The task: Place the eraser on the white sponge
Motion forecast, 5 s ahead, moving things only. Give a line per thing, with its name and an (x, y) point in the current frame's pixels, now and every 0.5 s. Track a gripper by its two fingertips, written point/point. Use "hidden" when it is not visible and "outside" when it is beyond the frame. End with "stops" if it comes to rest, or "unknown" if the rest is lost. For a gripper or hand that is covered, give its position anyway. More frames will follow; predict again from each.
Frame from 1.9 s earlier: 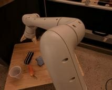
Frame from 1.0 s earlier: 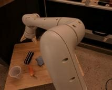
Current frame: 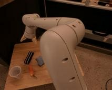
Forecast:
robot's right gripper: (22, 41)/(35, 44) (22, 41)/(35, 44) (23, 42)/(36, 45) (29, 47)/(40, 52) (29, 48)/(39, 53) (26, 50)/(37, 53) (26, 51)/(37, 54) (25, 51)/(36, 54) (23, 52)/(34, 54) (22, 54)/(33, 55) (22, 55)/(33, 57)

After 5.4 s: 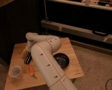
black eraser with white stripes: (29, 58) (29, 58) (28, 58) (29, 57) (33, 56) (39, 55) (43, 55) (43, 55) (40, 56) (39, 56) (38, 56)
robot's right gripper: (22, 56)/(33, 58) (23, 56)/(32, 58) (27, 57)/(29, 58) (28, 56)/(29, 56) (34, 54)/(35, 54) (40, 53)/(41, 53) (46, 54)/(46, 54) (43, 54)/(44, 54) (41, 54)/(41, 54) (39, 54)/(39, 54) (37, 55)/(38, 55)

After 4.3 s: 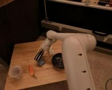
black eraser with white stripes: (39, 56) (38, 56) (38, 56) (37, 57) (37, 59) (38, 61) (39, 63) (40, 63) (39, 61) stops
robot's right gripper: (40, 54)/(41, 54) (37, 55)/(38, 55) (39, 55)/(40, 55) (37, 56)/(38, 56) (37, 59)/(37, 59) (37, 62)/(38, 63) (39, 62)/(39, 62) (40, 62)/(41, 62) (40, 60)/(41, 60) (39, 60)/(42, 61) (35, 58)/(44, 61)

